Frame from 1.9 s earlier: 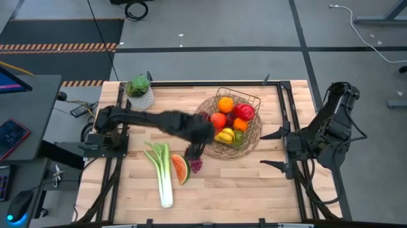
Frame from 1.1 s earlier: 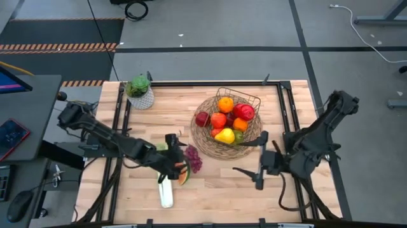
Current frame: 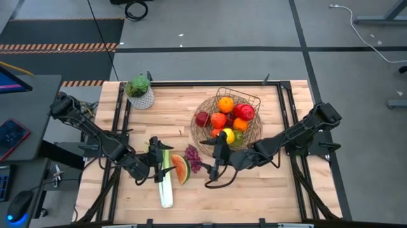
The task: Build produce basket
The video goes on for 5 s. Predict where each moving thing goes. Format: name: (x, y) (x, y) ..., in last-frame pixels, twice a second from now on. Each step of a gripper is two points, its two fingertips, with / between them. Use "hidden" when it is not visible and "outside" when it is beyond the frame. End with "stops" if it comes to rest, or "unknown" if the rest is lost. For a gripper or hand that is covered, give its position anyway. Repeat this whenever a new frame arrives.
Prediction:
watermelon slice: (181, 169) (181, 169) (181, 169) (181, 169) (181, 169) (181, 169) (181, 170) (182, 173) (186, 183) stops
robot's left gripper: (174, 148)/(177, 167) (174, 148)/(177, 166) (173, 147)/(176, 165) (172, 157)/(173, 174) (172, 141)/(175, 157) (174, 143)/(175, 158) (177, 151)/(177, 166) (175, 158)/(174, 173) (178, 175)/(174, 191) (181, 163)/(179, 179) (178, 172)/(174, 188)
robot's right gripper: (194, 161)/(200, 142) (195, 158)/(201, 140) (194, 155)/(200, 137) (189, 164)/(193, 147) (186, 191)/(188, 173) (194, 193)/(195, 175) (194, 195)/(196, 177) (195, 196)/(196, 179) (206, 202)/(206, 185) (198, 196)/(200, 179) (203, 184)/(206, 168)

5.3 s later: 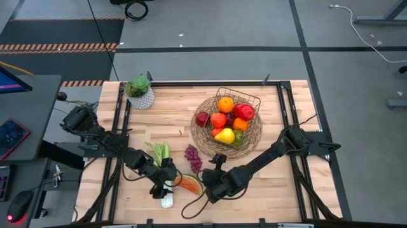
watermelon slice: (188, 184) (187, 185) (187, 185) (187, 185) (187, 186) (188, 184) (193, 181) (194, 174) (191, 165) (188, 155) (187, 155)
robot's left gripper: (177, 177)/(173, 193) (175, 179)/(171, 196) (175, 180)/(171, 197) (177, 180)/(173, 198) (177, 181)/(173, 198) (178, 176)/(173, 194) (178, 174)/(172, 193) (179, 164)/(174, 182) (185, 151)/(183, 162) (186, 148)/(187, 155) (186, 146)/(187, 155)
robot's right gripper: (206, 176)/(210, 161) (197, 199)/(198, 182) (195, 196)/(197, 179) (196, 195)/(199, 179) (196, 194)/(198, 179) (198, 191)/(199, 179) (202, 186)/(203, 173) (210, 192)/(210, 177) (205, 173)/(207, 161) (200, 162)/(202, 150) (198, 167)/(199, 154)

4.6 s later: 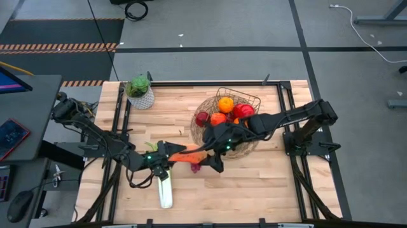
robot's left gripper: (186, 148)/(187, 155) (186, 146)/(187, 155) (186, 148)/(187, 156) (186, 150)/(186, 155) (186, 150)/(186, 155) (186, 150)/(186, 155) (186, 149)/(186, 156) (186, 142)/(189, 153) (187, 149)/(189, 158) (188, 159)/(189, 164) (188, 164)/(189, 158)
robot's right gripper: (199, 164)/(200, 152) (197, 168)/(198, 156) (197, 169)/(199, 157) (197, 169)/(198, 157) (197, 169)/(199, 157) (198, 170)/(200, 158) (204, 153)/(208, 140) (226, 113)/(238, 99) (239, 94)/(253, 79) (238, 95)/(250, 79) (236, 103)/(246, 85)

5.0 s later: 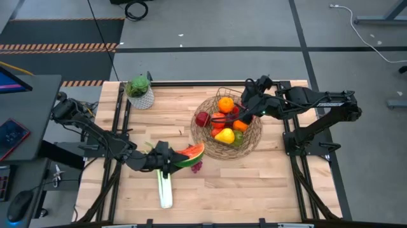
watermelon slice: (188, 155) (189, 153) (189, 156) (190, 155) (197, 140) (208, 119) (228, 119) (233, 120) stops
robot's left gripper: (188, 164)/(189, 158) (188, 162)/(189, 160) (188, 156)/(189, 167) (188, 155)/(189, 167) (194, 136)/(196, 146) (201, 114)/(204, 123) (218, 112)/(221, 123) (212, 114)/(215, 126) (189, 129)/(190, 142) (188, 124)/(189, 134) (186, 107)/(187, 117)
robot's right gripper: (236, 103)/(246, 85) (235, 105)/(245, 88) (233, 110)/(244, 93) (238, 141)/(243, 124) (242, 139)/(250, 123) (243, 150)/(249, 133) (247, 158)/(252, 139) (253, 163)/(256, 143) (241, 170)/(243, 148) (228, 178)/(228, 156) (223, 155)/(227, 134)

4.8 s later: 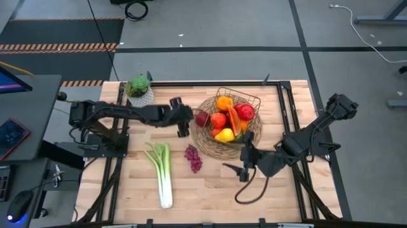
dark red apple: (203, 119) (203, 119) (203, 119) (203, 119) (203, 119) (202, 118) (199, 116) (196, 115) (196, 117) (198, 122) (195, 131)
robot's left gripper: (188, 111)/(191, 121) (187, 104)/(186, 113) (197, 112)/(193, 120) (198, 112)/(194, 119) (199, 113)/(196, 117) (196, 111)/(195, 113) (196, 110)/(195, 112) (188, 109)/(188, 111) (184, 112)/(184, 115) (190, 120)/(189, 122) (190, 129)/(188, 131)
robot's right gripper: (223, 165)/(226, 144) (228, 133)/(236, 112) (235, 119)/(244, 99) (233, 115)/(242, 96) (232, 117)/(241, 97) (232, 117)/(242, 97) (232, 117)/(242, 97) (233, 117)/(242, 97) (235, 113)/(245, 94) (237, 110)/(249, 93) (237, 111)/(249, 93)

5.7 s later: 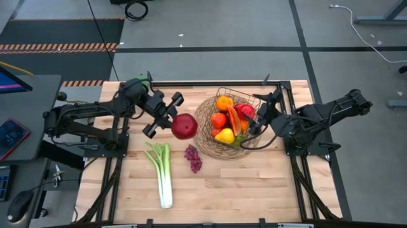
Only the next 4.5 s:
dark red apple: (184, 126) (185, 113) (188, 117) (198, 120) (213, 117) (218, 121) (214, 127) stops
robot's left gripper: (184, 127)/(182, 129) (186, 115)/(185, 118) (188, 116)/(187, 119) (195, 110)/(195, 113) (207, 112)/(206, 115) (210, 112)/(209, 114) (206, 119)/(204, 121) (206, 112)/(202, 117) (179, 118)/(177, 128) (171, 150)/(169, 159)
robot's right gripper: (242, 112)/(253, 95) (241, 113)/(252, 96) (241, 113)/(252, 96) (241, 113)/(252, 96) (242, 113)/(253, 96) (242, 113)/(253, 96) (242, 113)/(253, 96) (242, 113)/(253, 96) (242, 115)/(252, 97) (236, 121)/(244, 103)

